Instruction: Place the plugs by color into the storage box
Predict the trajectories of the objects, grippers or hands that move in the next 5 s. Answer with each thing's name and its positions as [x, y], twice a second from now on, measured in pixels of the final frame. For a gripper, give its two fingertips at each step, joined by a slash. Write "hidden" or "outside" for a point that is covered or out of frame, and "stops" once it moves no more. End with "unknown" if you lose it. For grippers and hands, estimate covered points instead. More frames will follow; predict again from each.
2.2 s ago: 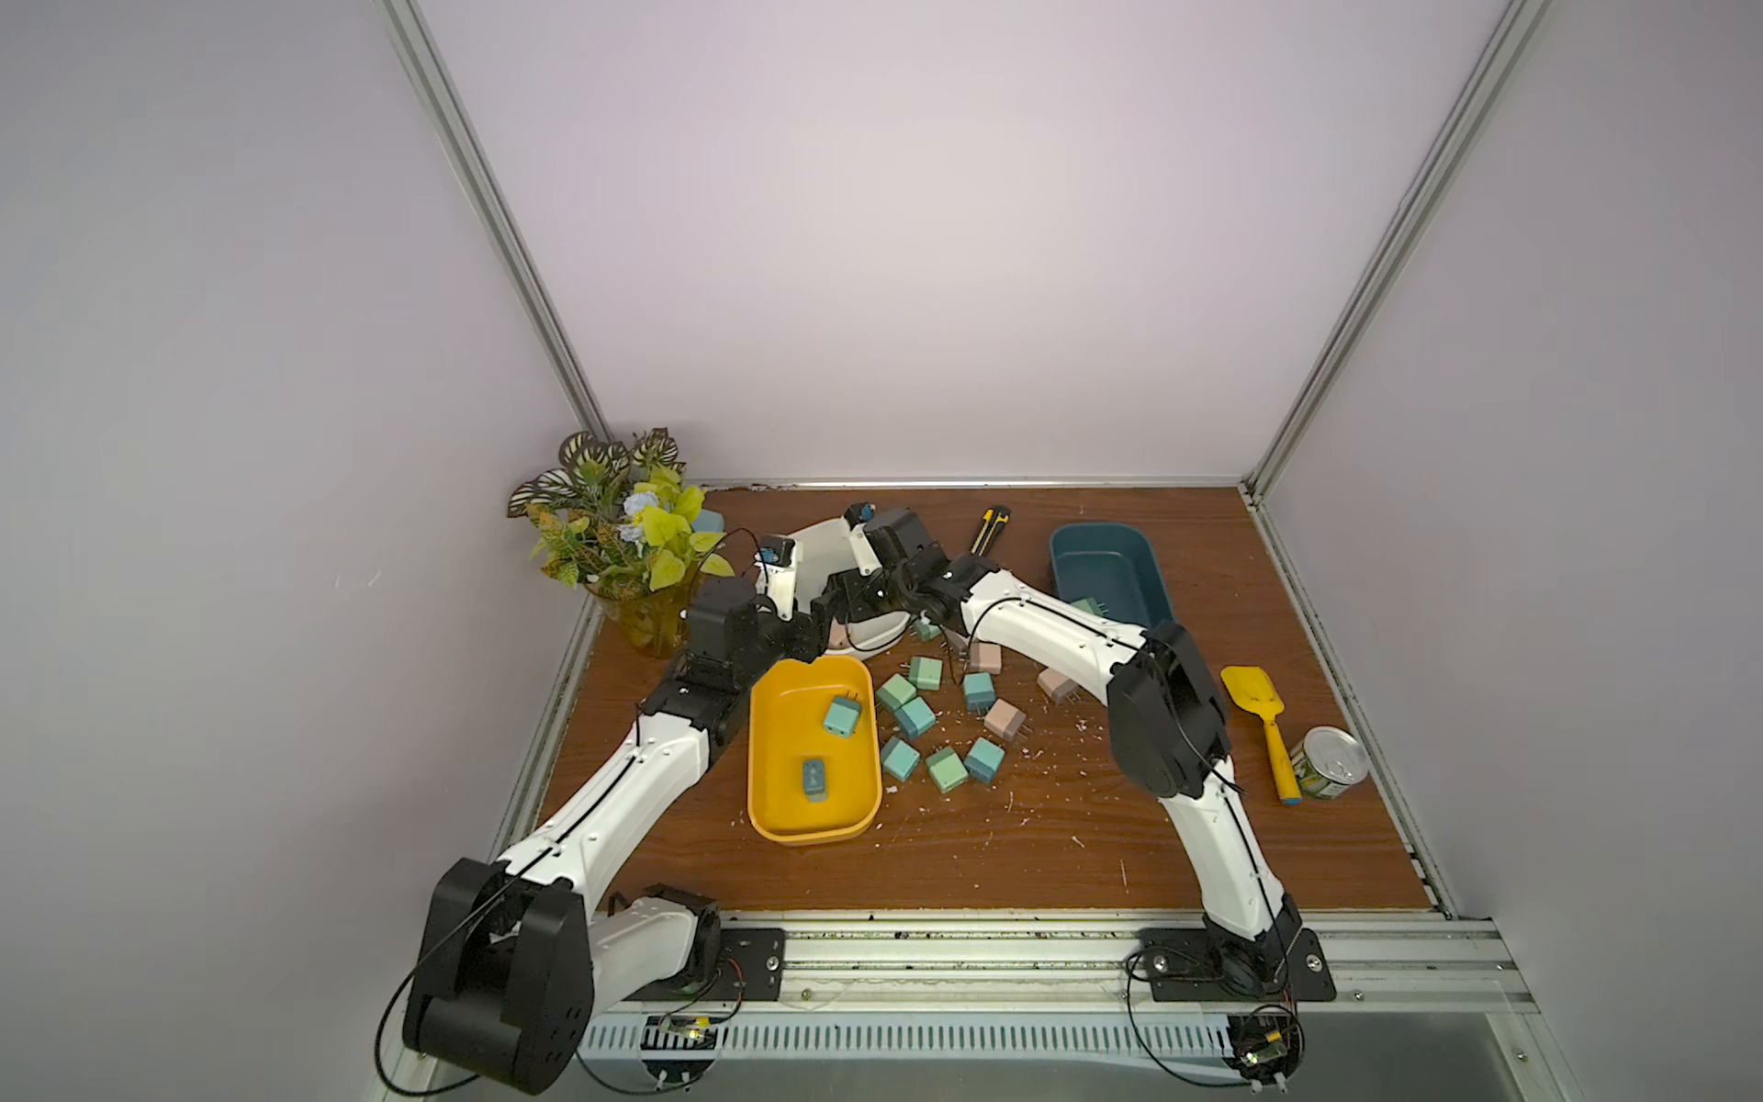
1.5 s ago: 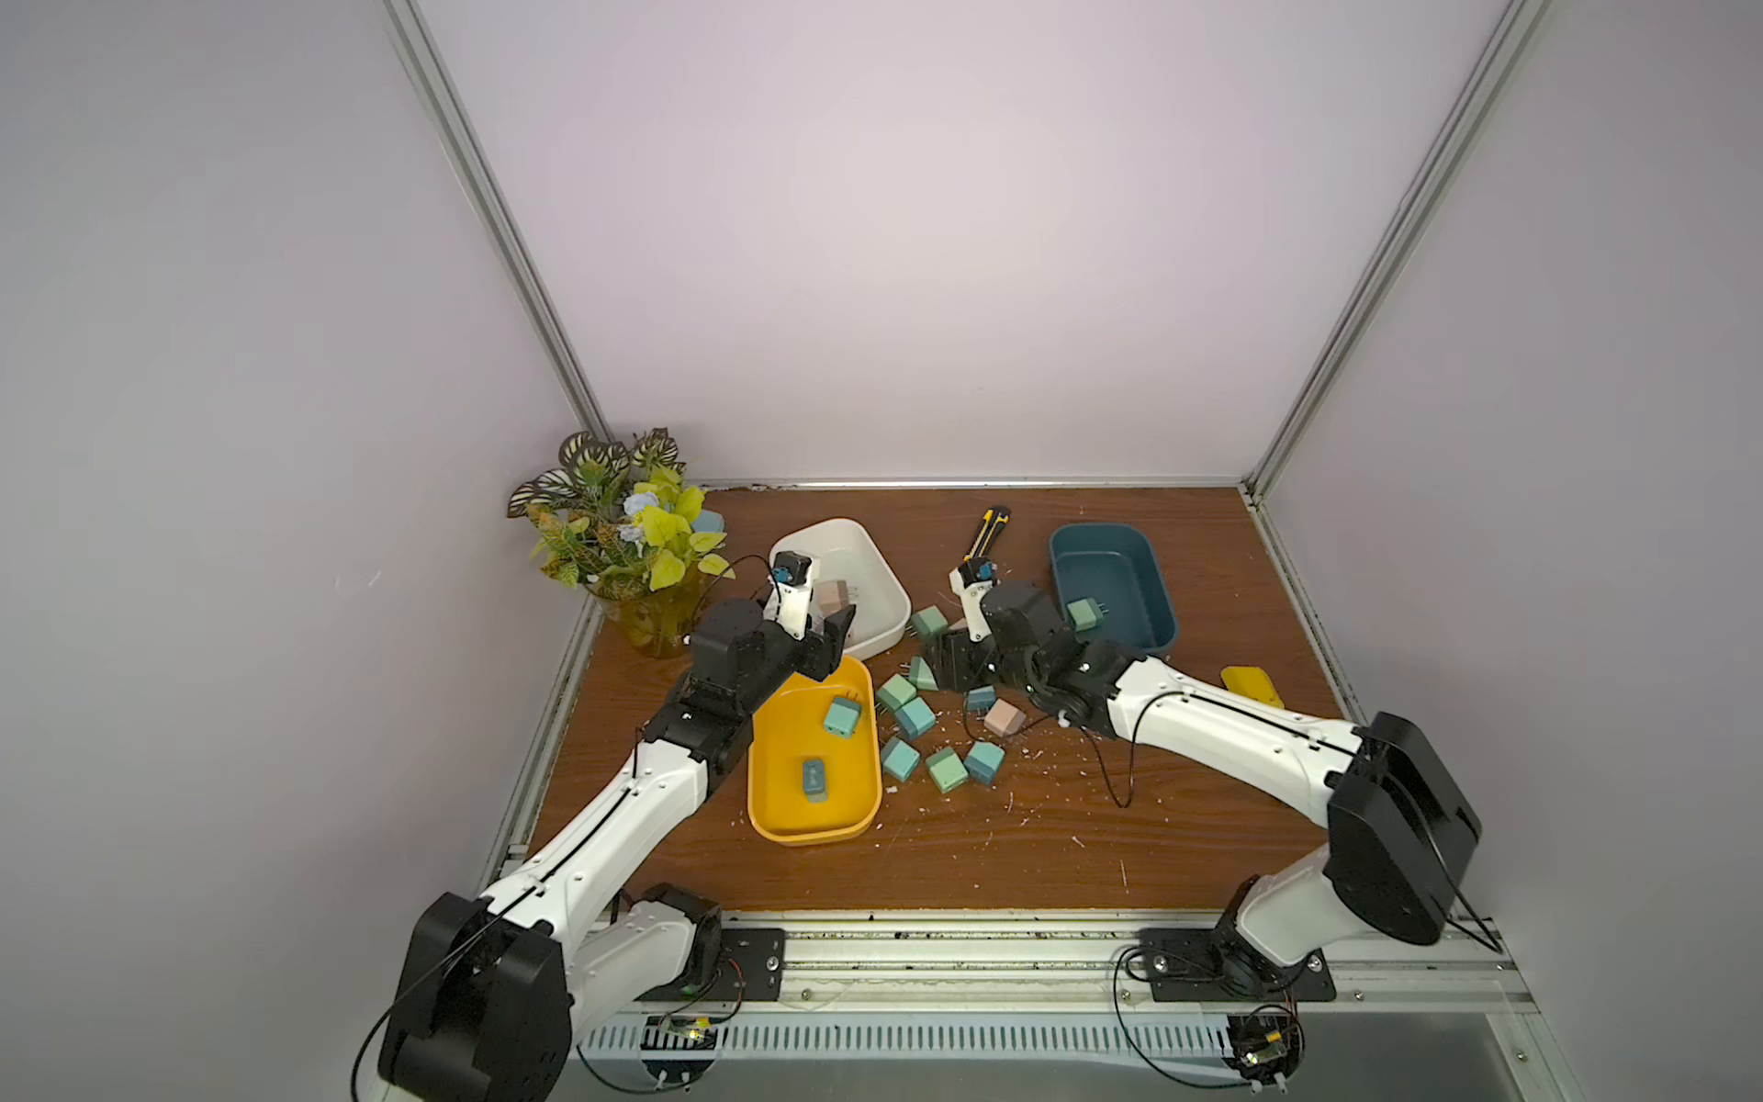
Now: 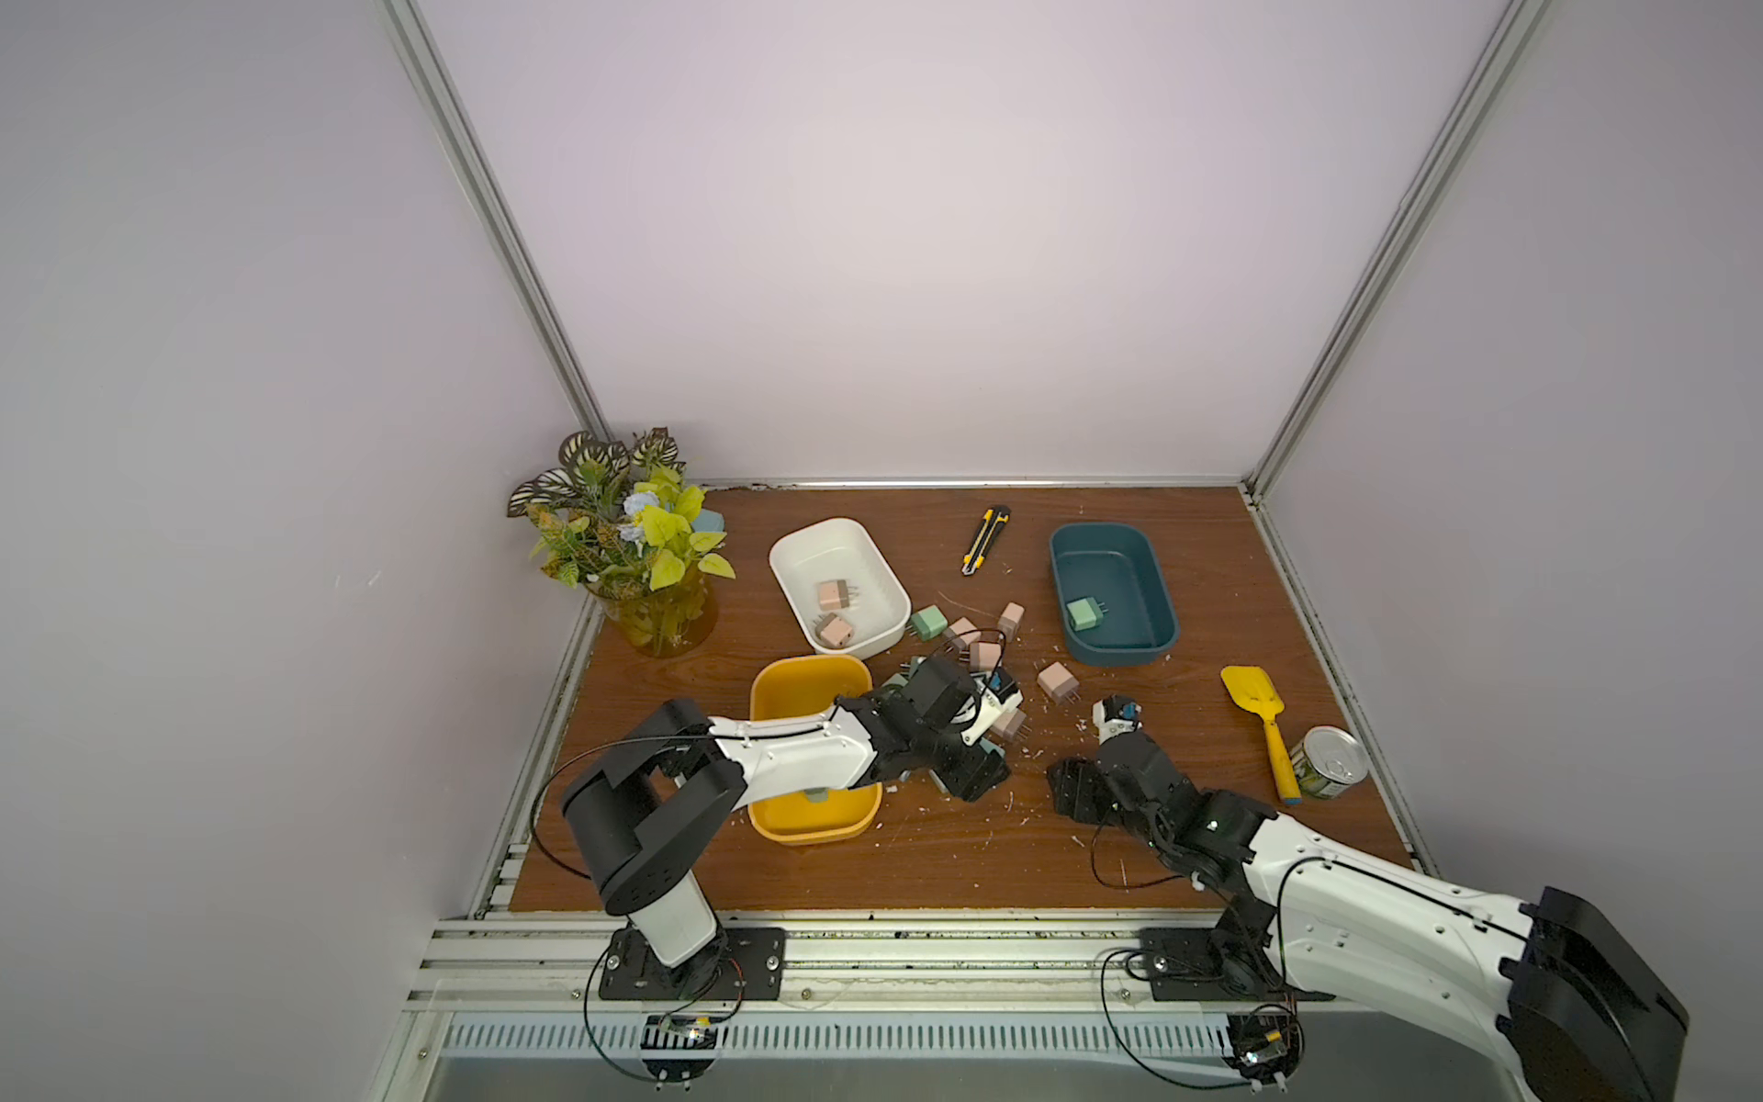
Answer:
blue plug: hidden hidden [992, 749] [1008, 720] [992, 695] [933, 682] hidden hidden hidden hidden hidden
left gripper: [1005, 774]/[983, 744] [1005, 768]/[983, 743] [1005, 762]/[983, 741] [1017, 734]/[996, 713] [1001, 714]/[979, 690] [942, 703]/[921, 682] [881, 710]/[867, 687] [831, 727]/[824, 698] stops
right gripper: [1058, 810]/[1047, 771] [1059, 804]/[1048, 764] [1060, 797]/[1049, 756] [1065, 783]/[1055, 742] [1040, 775]/[1024, 735] [982, 761]/[963, 726] [937, 748]/[917, 714] [904, 735]/[885, 702] [880, 736]/[861, 706] stops

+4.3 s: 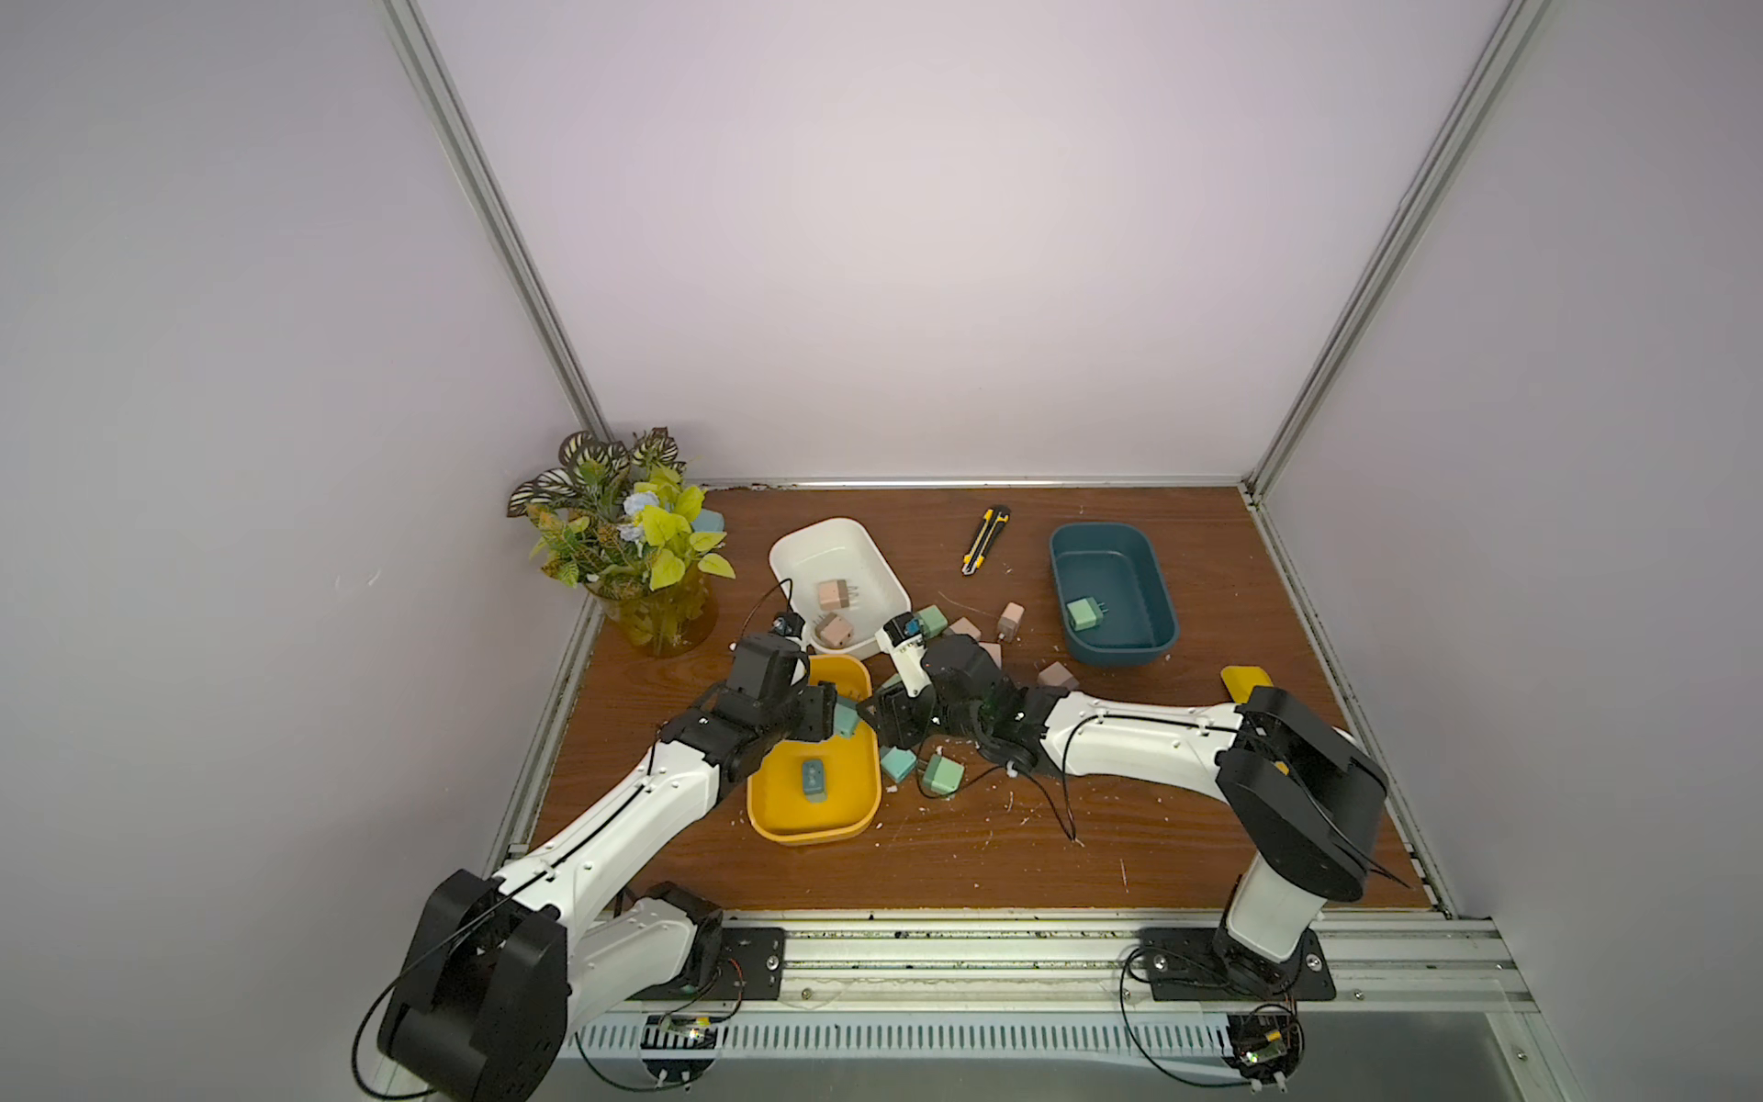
left gripper: [824, 730]/[818, 700] [824, 736]/[818, 703] [829, 735]/[830, 696] [854, 725]/[860, 687] [895, 713]/[904, 676] [931, 703]/[941, 667] stops
right gripper: [879, 736]/[859, 708] [876, 736]/[857, 708] [885, 736]/[867, 705] [917, 736]/[901, 701] [963, 736]/[950, 703] [1001, 736]/[989, 705] [1002, 738]/[989, 705] [1001, 737]/[989, 706] [1004, 742]/[992, 712] stops

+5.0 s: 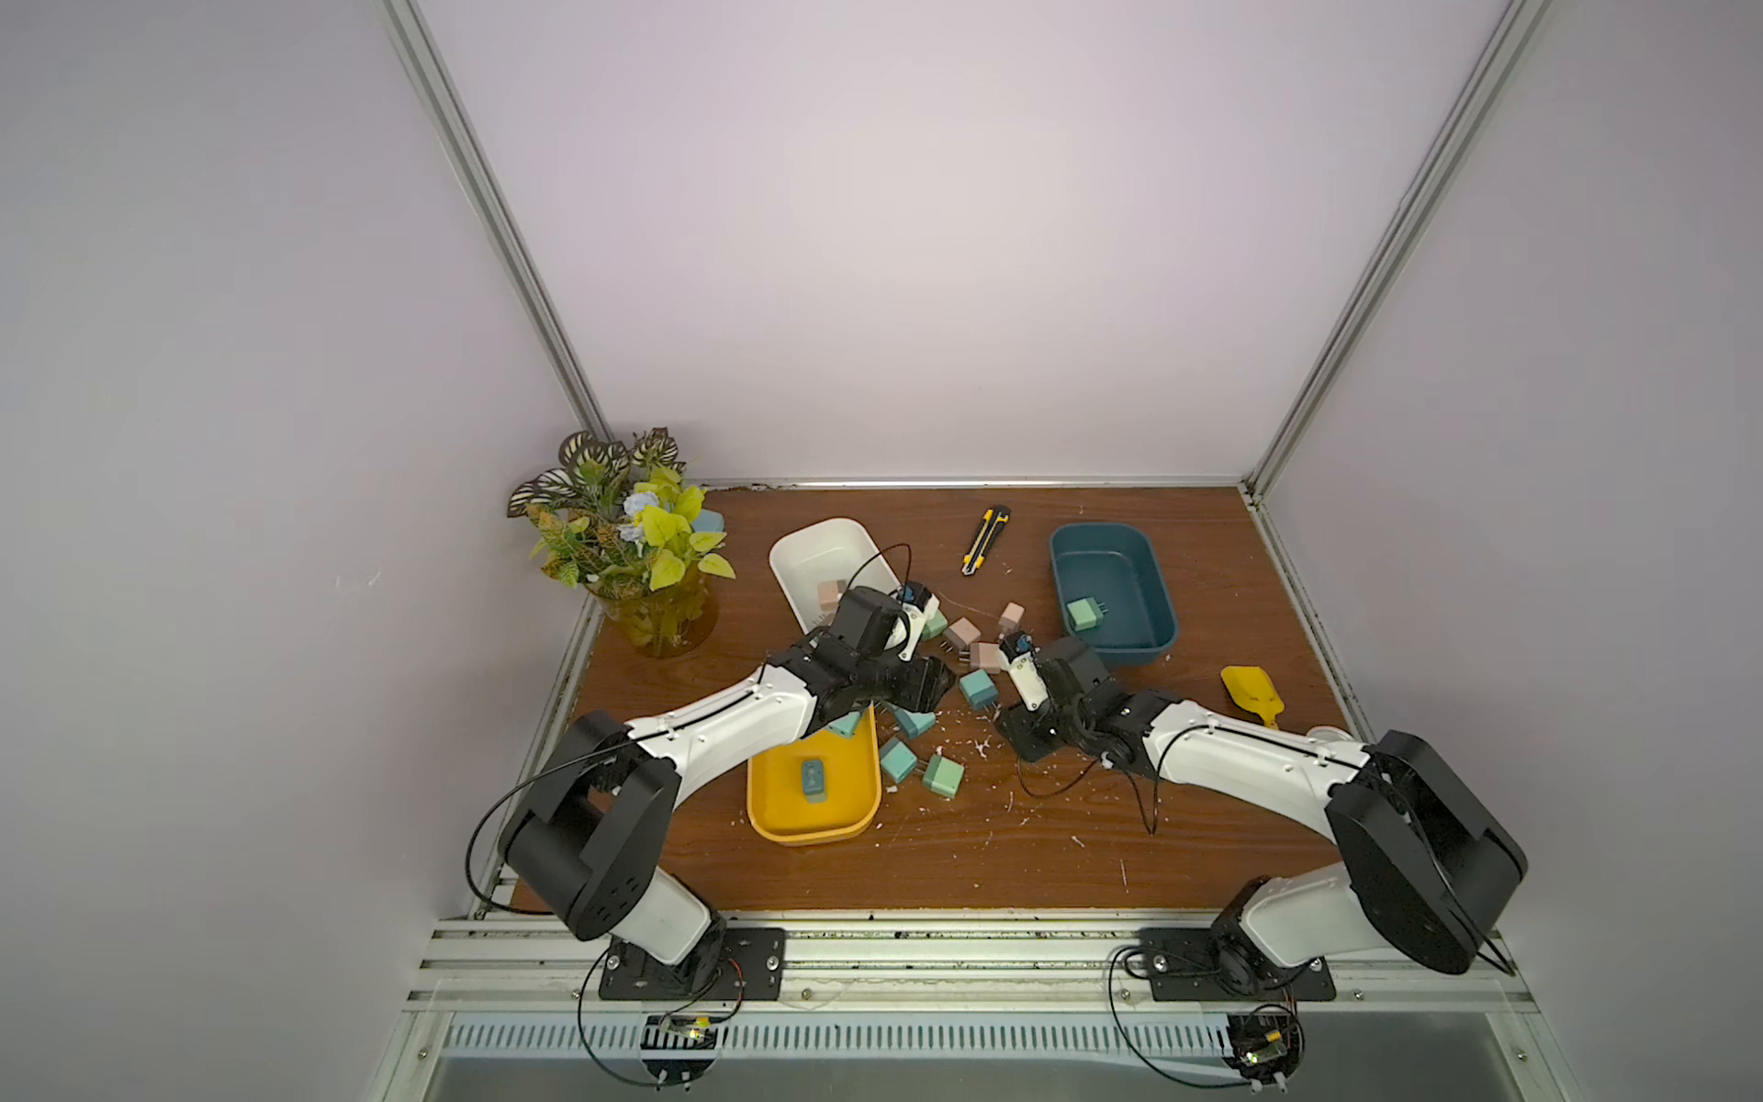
left gripper: [942, 700]/[953, 669] [905, 646]/[910, 614] [868, 592]/[868, 559] [854, 592]/[854, 559] [851, 592]/[851, 559] [854, 598]/[857, 565] [881, 612]/[895, 579] [926, 642]/[945, 612] [901, 709]/[920, 679] [876, 777]/[895, 747] [878, 782]/[898, 751]
right gripper: [1014, 747]/[997, 719] [948, 676]/[932, 649] [881, 606]/[868, 579] [866, 616]/[850, 588] [865, 628]/[849, 598] [876, 634]/[857, 606] [926, 667]/[906, 634] [967, 703]/[950, 669] [970, 751]/[950, 718] [972, 799]/[950, 766] [956, 799]/[934, 768]

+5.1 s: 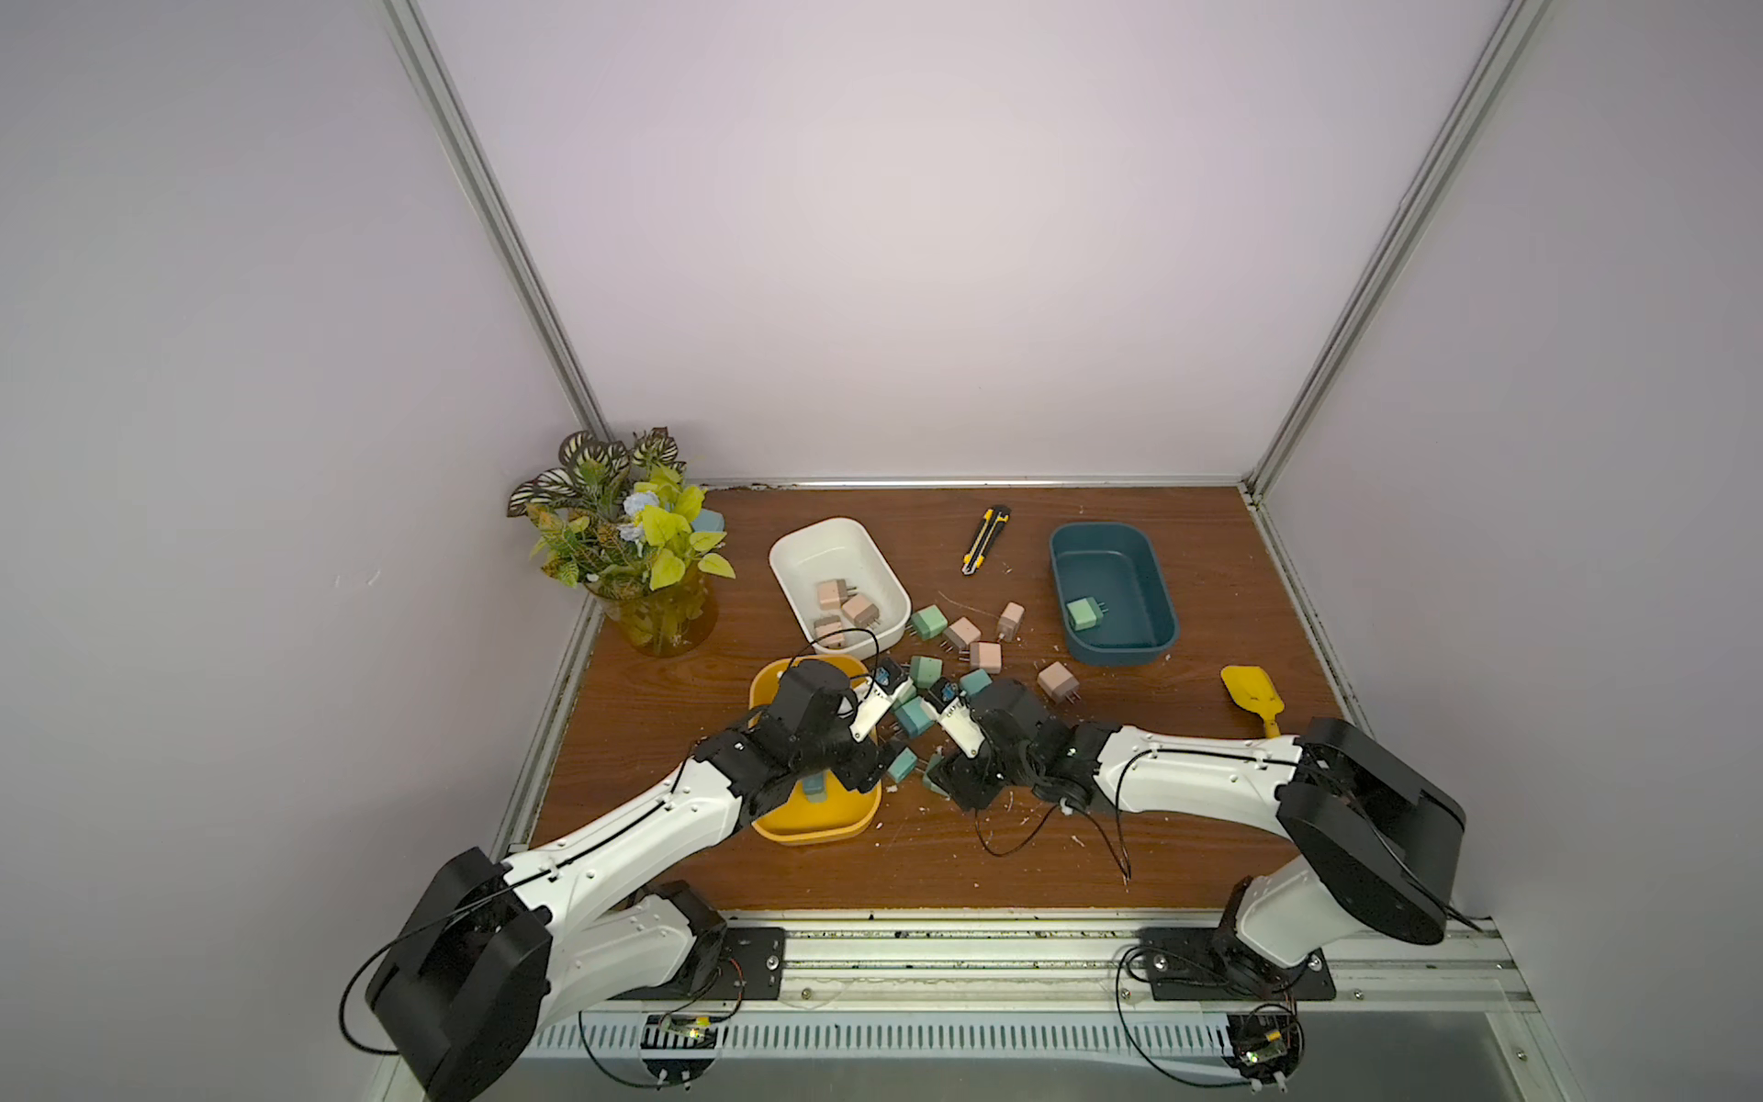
green plug: [942, 777] [942, 777] [942, 776] [942, 774] [967, 763] [1008, 747] [1052, 703] [1077, 675] hidden [1085, 562] [1085, 562]
left gripper: [879, 782]/[898, 752] [879, 782]/[898, 752] [883, 785]/[905, 755] [887, 788]/[912, 758] [890, 780]/[917, 744] [915, 758]/[948, 719] [958, 714]/[986, 679] [1003, 660]/[1027, 628] [1032, 629]/[1054, 600] stops
right gripper: [953, 799]/[931, 769] [948, 799]/[926, 774] [949, 802]/[927, 777] [950, 804]/[928, 780] [975, 793]/[953, 769] [1011, 780]/[992, 752] [1050, 735]/[1036, 707] [1088, 667]/[1080, 635] [1103, 602]/[1099, 571] [1085, 584]/[1086, 552] [1083, 611]/[1085, 577]

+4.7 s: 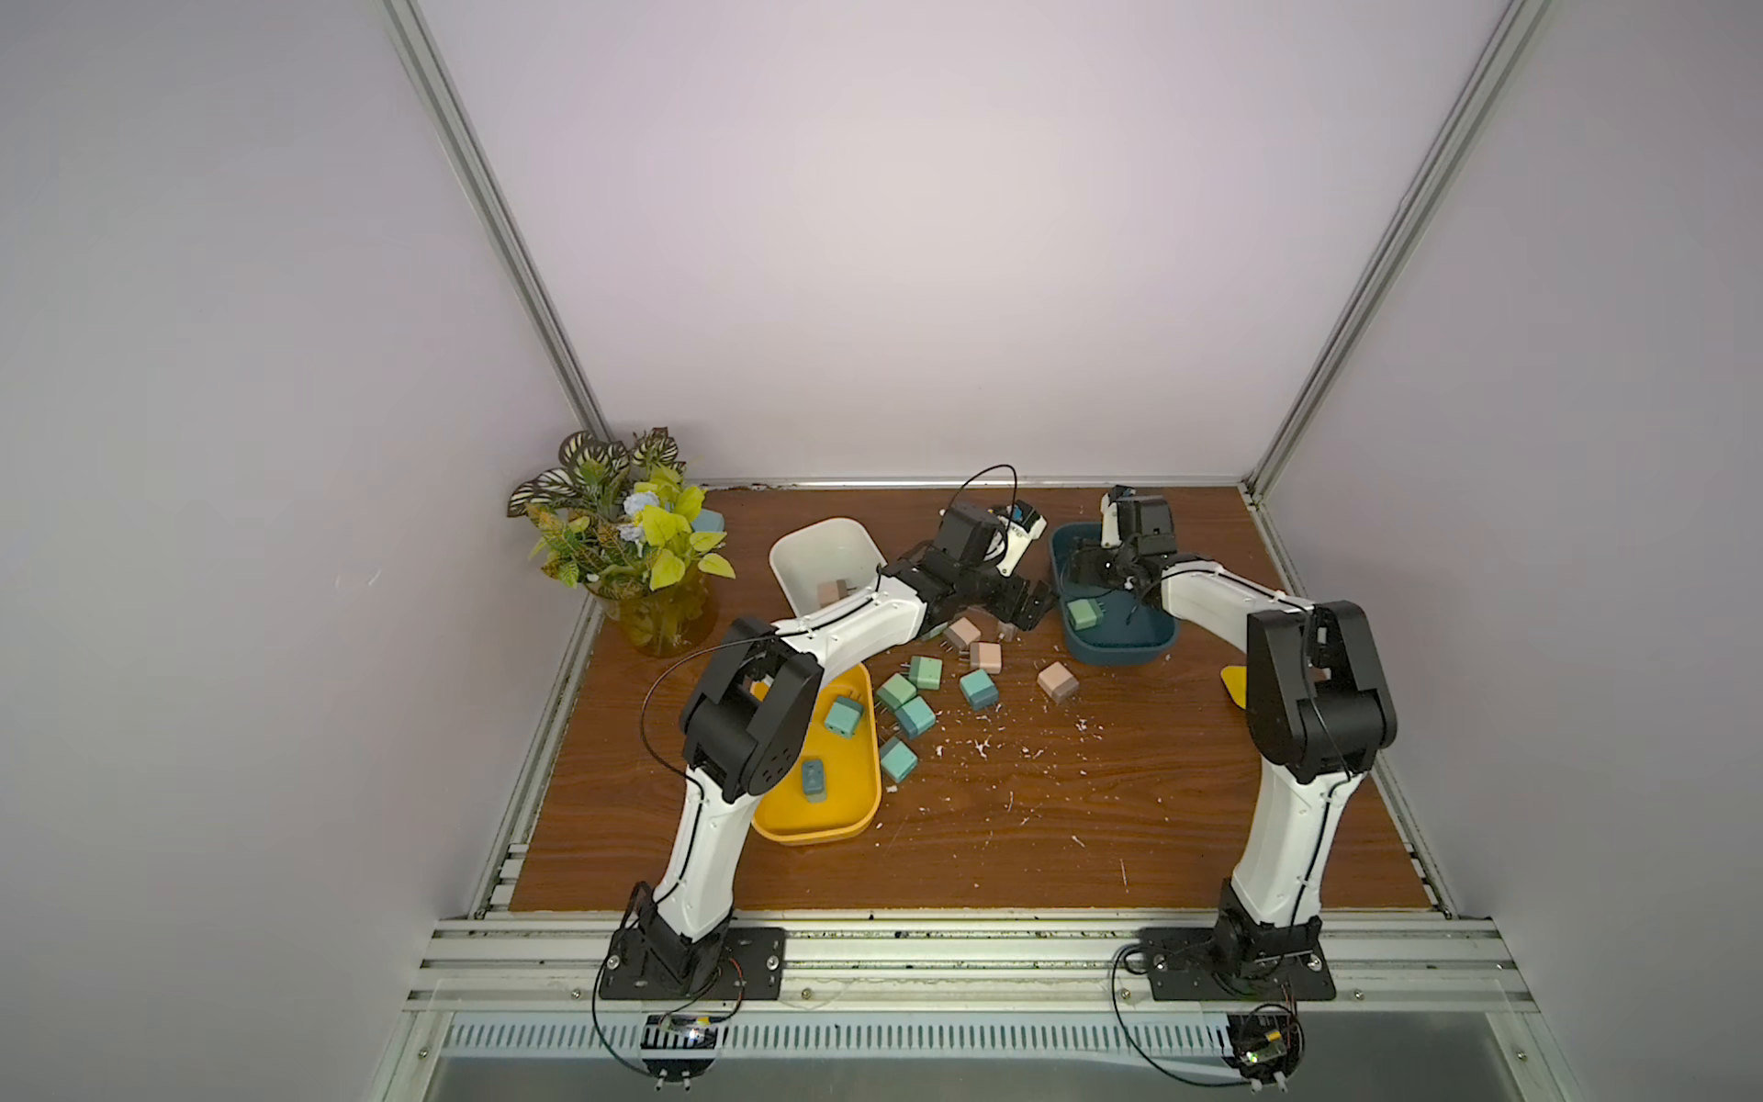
left gripper: [1036, 625]/[1058, 598] [1029, 642]/[1050, 615] [1022, 659]/[1042, 631] [1023, 678]/[1044, 651] [1047, 698]/[1071, 671] stops
right gripper: [1074, 581]/[1077, 548] [1089, 630]/[1091, 595] [1104, 680]/[1105, 643] [1118, 720]/[1120, 681] [1128, 726]/[1133, 683] [1126, 732]/[1131, 688] stops

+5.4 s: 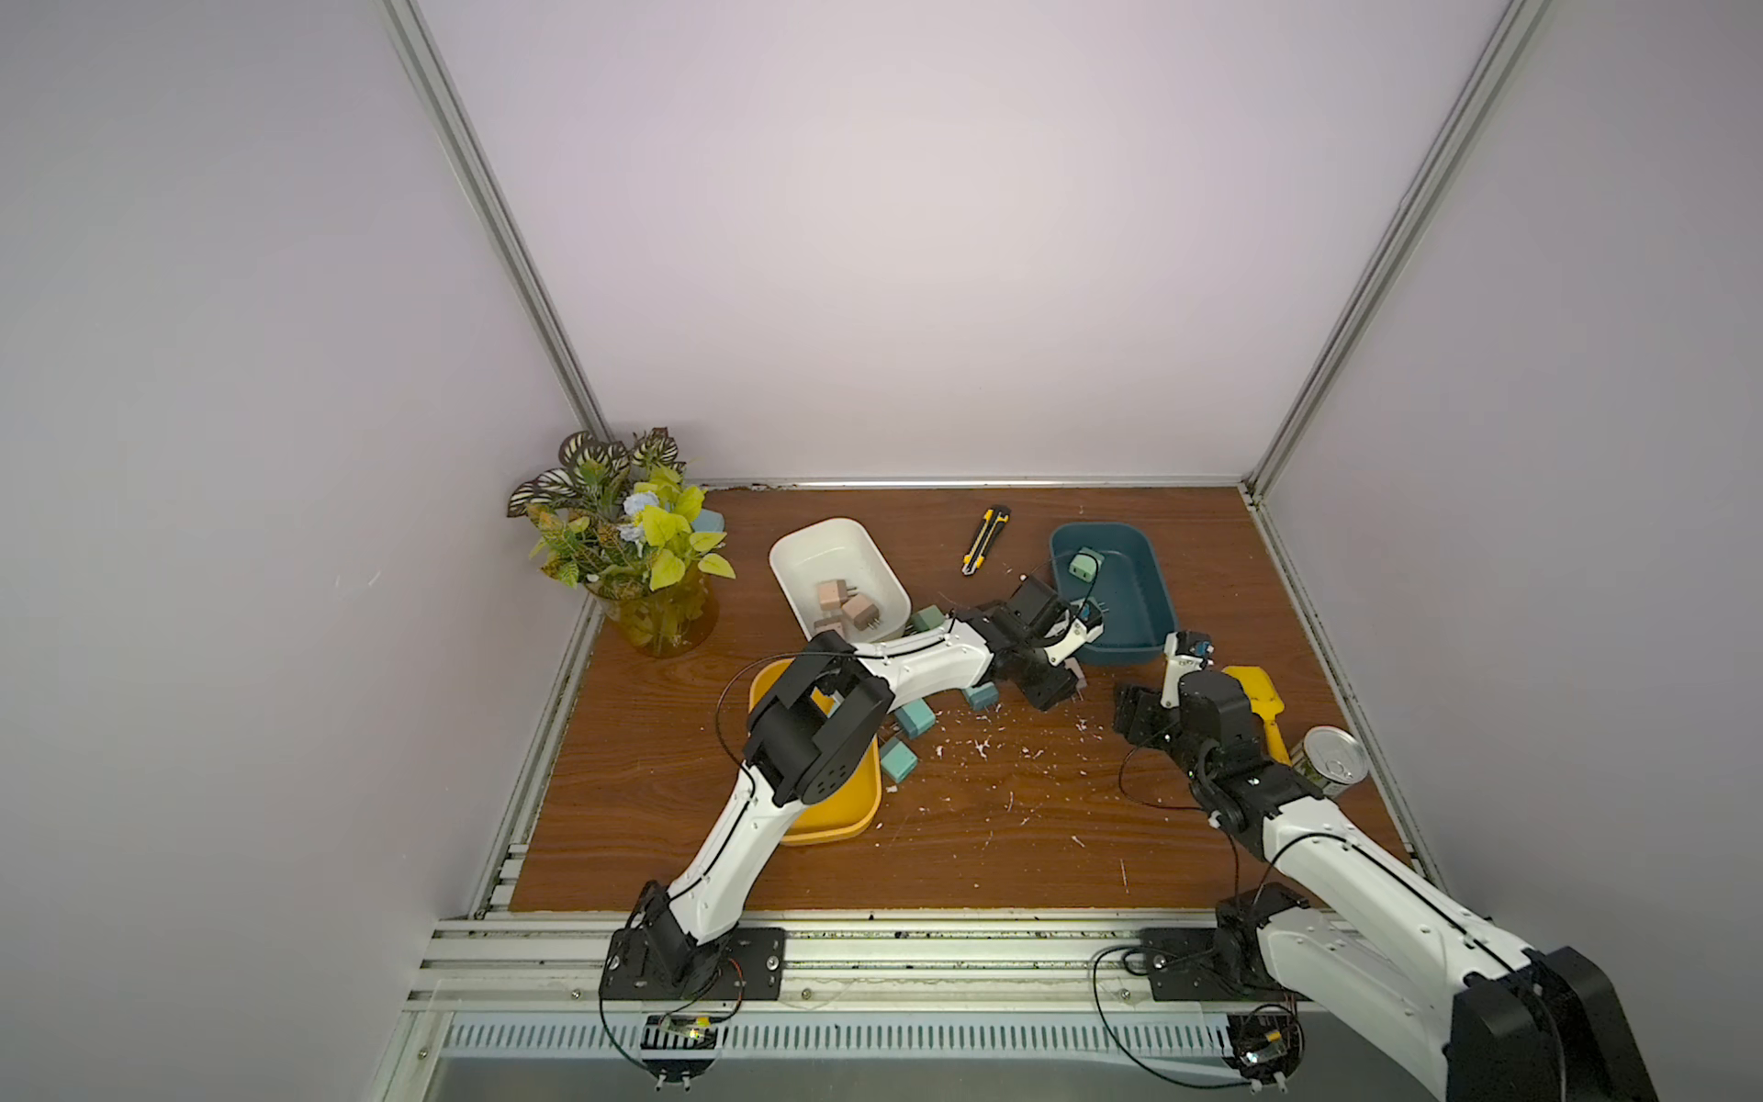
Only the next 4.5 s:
pink plug: [1066, 678] [1071, 673] [1068, 651] [1016, 612] hidden hidden [829, 592] [829, 592] hidden hidden
left gripper: [1052, 703]/[1077, 678] [1057, 698]/[1080, 673] [1054, 676]/[1073, 651] [1004, 635]/[1017, 612] [888, 597]/[901, 572] [843, 582]/[856, 554] [837, 579]/[847, 548] [861, 590]/[871, 558] [886, 619]/[901, 589] [903, 673]/[921, 642]
right gripper: [1116, 730]/[1118, 689] [1119, 730]/[1122, 687] [1115, 723]/[1116, 683] [1090, 709]/[1090, 670] [979, 657]/[968, 623] [925, 657]/[909, 627] [911, 671]/[896, 641] [937, 685]/[924, 651] [964, 700]/[954, 664] [978, 707]/[969, 671]

